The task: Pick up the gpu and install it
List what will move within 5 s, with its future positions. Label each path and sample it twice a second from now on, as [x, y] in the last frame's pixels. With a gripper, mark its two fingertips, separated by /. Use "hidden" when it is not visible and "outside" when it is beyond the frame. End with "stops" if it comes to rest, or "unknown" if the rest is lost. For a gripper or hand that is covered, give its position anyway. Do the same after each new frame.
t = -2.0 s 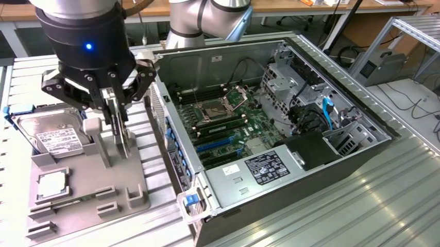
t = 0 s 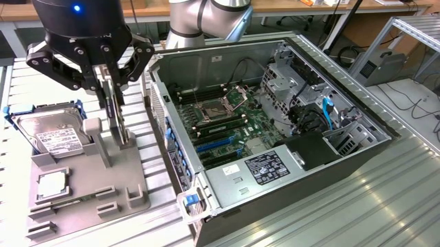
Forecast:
graphics card: [113, 107] [113, 106] [112, 105] [112, 103] [113, 102] [118, 100] [123, 99] [130, 97] [141, 95] [153, 92] [164, 90]
gripper: [119, 99]/[106, 101] [119, 98]/[106, 101] [118, 97]/[106, 99] [118, 95]/[105, 98] [118, 95]/[105, 97] [122, 95]/[109, 97] [129, 93]/[116, 95] [136, 92]/[124, 94] [145, 90]/[133, 92] [156, 88]/[144, 90] [169, 85]/[158, 87]

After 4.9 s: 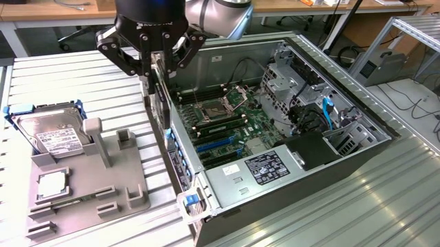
graphics card: [162, 90] [172, 88] [182, 87] [192, 85] [202, 83] [213, 81] [224, 79] [233, 77] [242, 74] [249, 72] [255, 70]
gripper: [166, 86]/[155, 88] [177, 83]/[167, 85] [186, 82]/[175, 84] [194, 80]/[184, 82] [204, 78]/[194, 80] [213, 77]/[203, 78] [223, 74]/[214, 76] [235, 72]/[226, 74] [243, 70]/[235, 72] [253, 68]/[245, 69] [259, 67]/[251, 68]

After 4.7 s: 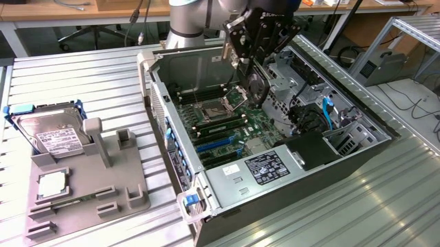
graphics card: [252, 71] [257, 69] [262, 67] [263, 67] [268, 65] [275, 62] [283, 61] [287, 60] [290, 59] stops
gripper: [256, 67]/[248, 69] [262, 66]/[254, 67] [267, 65]/[259, 66] [267, 65]/[259, 66] [273, 64]/[266, 65] [282, 62]/[275, 63] [288, 60]/[281, 61] [296, 59]/[289, 60] stops

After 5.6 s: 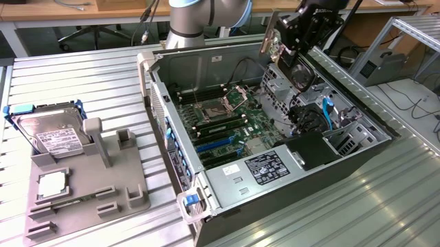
graphics card: [291, 58] [289, 58] [288, 59] [287, 59] [285, 59] [284, 59] [283, 59] [282, 60] stops

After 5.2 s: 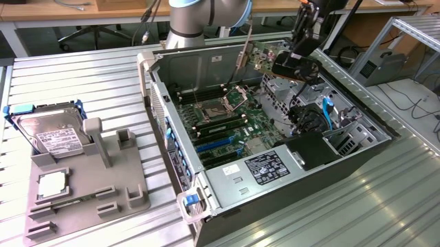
graphics card: [279, 61] [278, 61] [278, 62] [278, 63] [278, 63] [278, 64] [278, 65] [277, 66] [277, 67] [277, 68] [276, 71]

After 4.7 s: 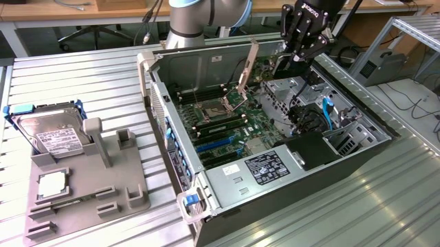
graphics card: [277, 68] [276, 71] [274, 73] [272, 73] [270, 73] [269, 73] [267, 73] [264, 74] [262, 75] stops
gripper: [286, 59]/[290, 65] [284, 63]/[288, 68] [283, 64]/[287, 69] [281, 64]/[285, 69] [279, 64]/[284, 70] [277, 65]/[282, 70] [275, 65]/[280, 71] [273, 65]/[278, 71] [271, 66]/[276, 71] stops

